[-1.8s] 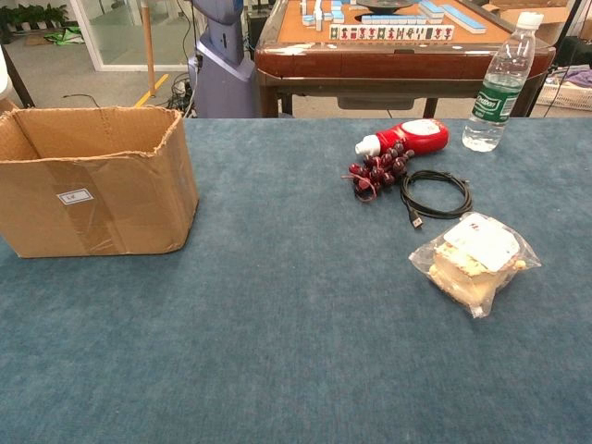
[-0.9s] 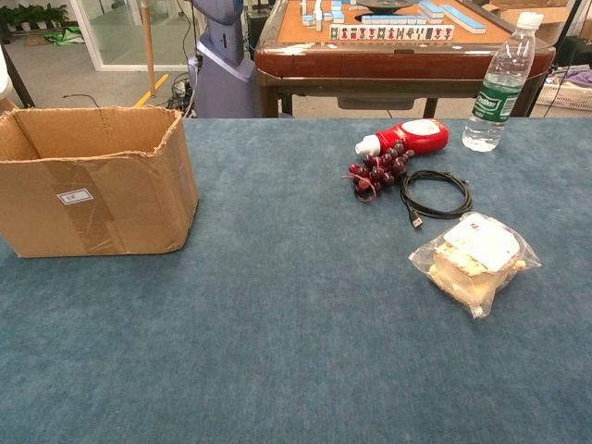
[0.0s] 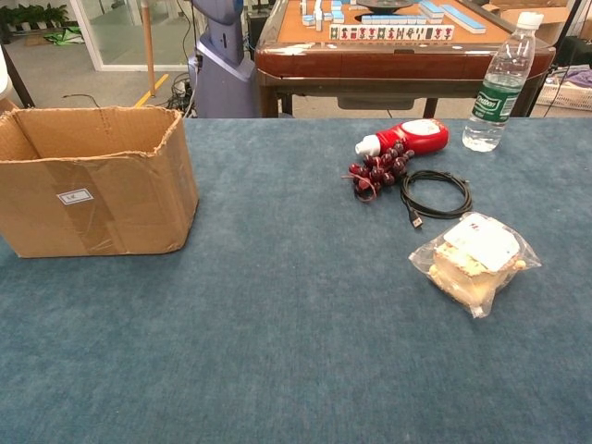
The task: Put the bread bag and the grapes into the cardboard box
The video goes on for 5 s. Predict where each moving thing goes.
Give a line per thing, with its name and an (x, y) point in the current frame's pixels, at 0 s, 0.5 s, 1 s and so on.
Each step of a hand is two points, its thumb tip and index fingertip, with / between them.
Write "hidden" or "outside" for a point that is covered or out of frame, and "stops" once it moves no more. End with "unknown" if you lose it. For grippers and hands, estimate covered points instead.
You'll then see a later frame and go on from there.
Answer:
brown cardboard box: (90, 180) (123, 180) (179, 180) (243, 182) (297, 184) (329, 189) (341, 191) stops
left robot hand: outside (11, 223)/(30, 144) (71, 228)/(92, 148) (126, 235)/(152, 158) (172, 242)/(198, 168) (195, 246)/(222, 174) (130, 226)/(164, 146) outside outside outside outside
right robot hand: outside outside outside outside outside outside outside outside (590, 203)/(585, 142) (564, 229)/(534, 168) (520, 268)/(460, 206)

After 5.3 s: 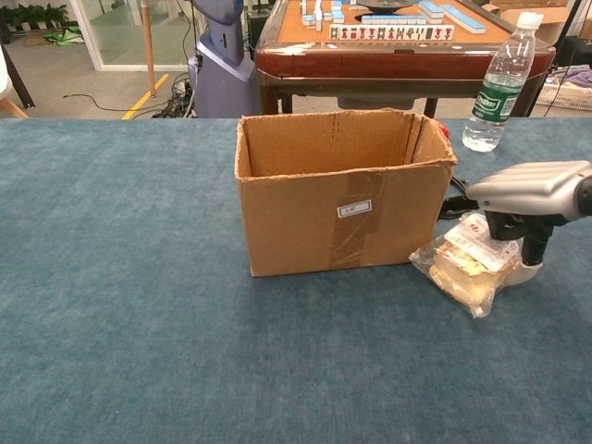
clear bag of bread: (475, 263) (475, 269) (498, 216) (489, 111) (401, 58) (323, 121) (324, 202) stops
right robot hand: (501, 281)/(437, 216) (498, 293)/(447, 237) (528, 239)/(468, 177) (523, 144)/(464, 65) (423, 97)/(388, 14) (344, 118)/(306, 29) (369, 110)/(315, 14) (474, 51)/(428, 2) (535, 111)/(505, 64) (529, 173)/(505, 144) (486, 204)/(468, 186)

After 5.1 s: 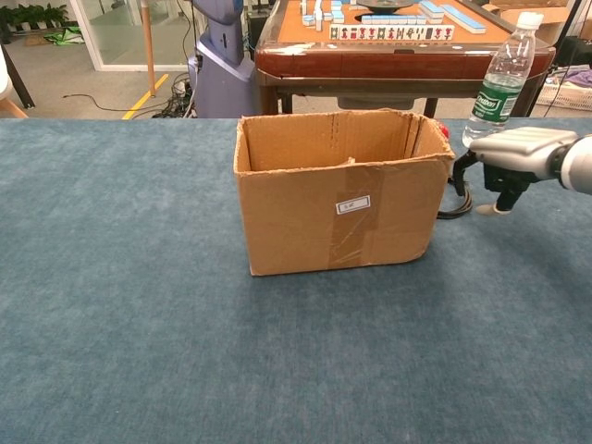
coiled black USB cable: (437, 196) (437, 196) (442, 198) (448, 194) (459, 174) (478, 103) (456, 58) (415, 63) (382, 100) hidden hidden
right robot hand: (477, 210)/(461, 194) (459, 219)/(445, 205) (466, 220)/(458, 212) (469, 213)/(465, 205) (477, 186)/(476, 177) (497, 106)/(495, 93) (478, 58)/(479, 43) (440, 61)/(440, 46) (408, 109)/(397, 83) (405, 133)/(355, 56) (463, 67)/(418, 6)

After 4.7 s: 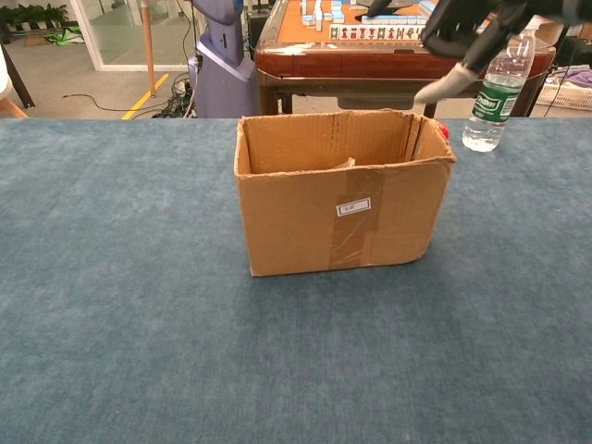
bunch of dark red grapes: hidden hidden hidden hidden hidden hidden hidden (381, 132) (374, 108) (355, 64) (355, 39)
right robot hand: (415, 99)/(368, 15) (486, 51)/(444, 1) (484, 103)/(453, 58) (449, 150)/(421, 117) (417, 164)/(384, 137) (401, 179)/(375, 156) (401, 178)/(384, 160) (396, 154)/(380, 131) (386, 119)/(369, 89) (367, 81)/(349, 40) (369, 65)/(351, 16)

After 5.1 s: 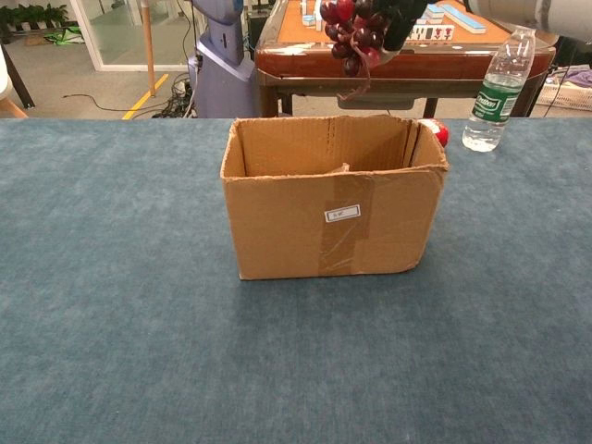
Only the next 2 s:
bunch of dark red grapes: (355, 32) (361, 72) (319, 173) (304, 189) (301, 192)
right robot hand: (369, 61)/(352, 9) (372, 105)/(356, 51) (362, 146)/(327, 99) (390, 121)/(366, 80) (553, 153)/(536, 106)

